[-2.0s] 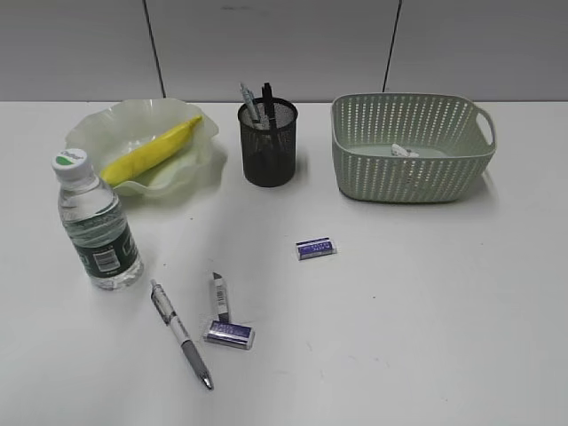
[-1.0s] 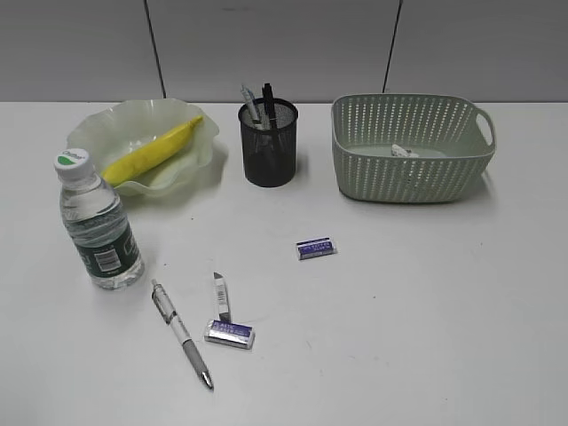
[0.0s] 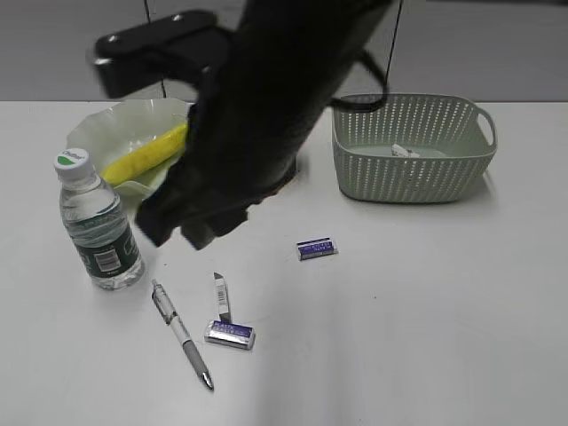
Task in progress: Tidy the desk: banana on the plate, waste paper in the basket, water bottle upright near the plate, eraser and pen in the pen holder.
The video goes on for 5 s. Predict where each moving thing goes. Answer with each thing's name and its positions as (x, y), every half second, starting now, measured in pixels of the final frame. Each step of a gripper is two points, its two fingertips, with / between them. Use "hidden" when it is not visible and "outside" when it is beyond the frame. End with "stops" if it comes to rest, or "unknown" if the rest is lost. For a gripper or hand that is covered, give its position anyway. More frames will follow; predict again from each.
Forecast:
white and grey pen: (182, 335) (182, 335) (179, 337) (176, 327) (200, 199) (239, 46) (251, 46) (250, 94) (258, 108) (267, 123) (268, 125)
robot's right gripper: (198, 228)/(224, 209) (146, 303)/(174, 282) (158, 346)/(184, 325) (175, 349)/(183, 342) (176, 233)/(185, 226) (253, 21)/(262, 18) (246, 58)/(253, 56) (251, 94)/(257, 92) (257, 106)/(278, 99) (286, 71)/(315, 63) (435, 91)/(466, 79)

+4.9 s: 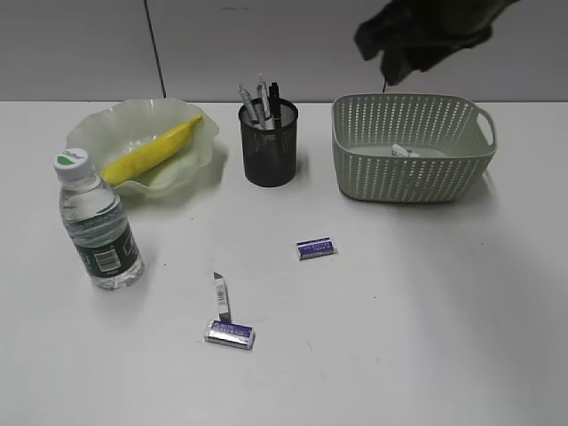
eraser with barcode sleeve: (221, 297) (221, 297) (221, 297) (221, 297) (221, 297) (221, 297) (239, 273) (261, 216) (274, 91) (272, 103) (271, 108)
robot's left gripper: outside outside outside (67, 191)/(97, 196) (197, 240)/(232, 238) (210, 274)/(257, 273) (219, 301)/(243, 301) (262, 210)/(269, 210) (283, 64)/(289, 65) (268, 93)/(275, 93) (250, 63)/(279, 64)
robot's right gripper: (388, 70)/(417, 59) outside outside stops

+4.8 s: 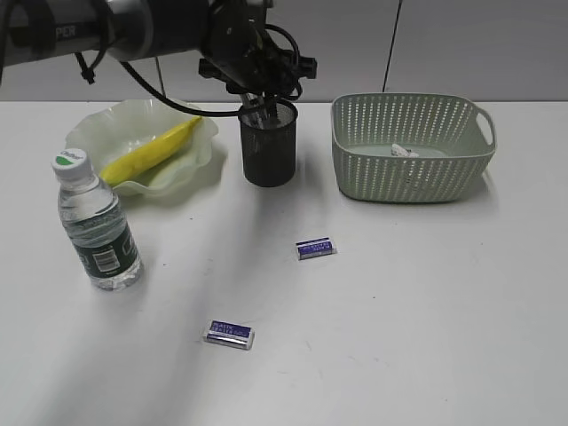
robot's left gripper: (264, 88)/(289, 88) outside outside stops
robot's right gripper: outside outside outside outside outside (421, 216)/(434, 185) (236, 310)/(246, 273) (218, 345)/(230, 313) (231, 343)/(238, 326) (213, 214)/(223, 200) (268, 70)/(282, 64)

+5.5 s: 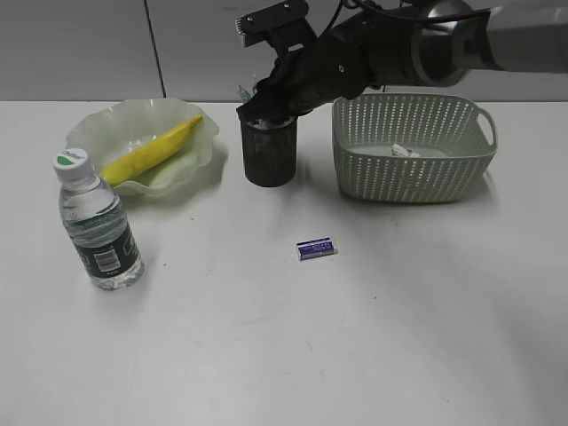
robot's left gripper: outside outside outside outside outside (220, 159)/(241, 179) (304, 195)/(325, 218) (309, 229)/(329, 253) (321, 239)/(329, 249) (306, 90)/(315, 99) (250, 72)/(261, 72)
robot's right gripper: (265, 107)/(280, 100) (280, 84)/(306, 72) (407, 125)/(433, 112) outside outside stops

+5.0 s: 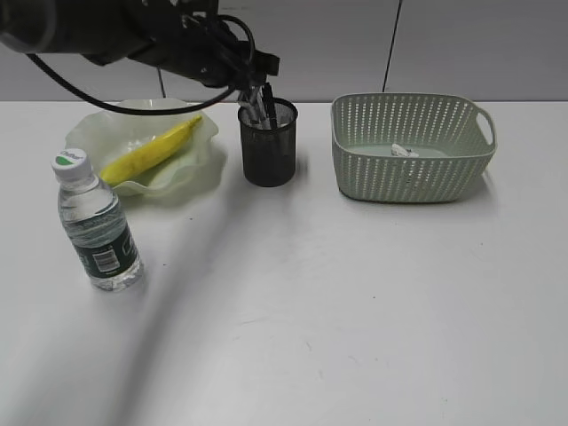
robot's left gripper: (252, 78)/(263, 79) (263, 93)/(274, 94) (256, 89)/(280, 91) outside outside stops

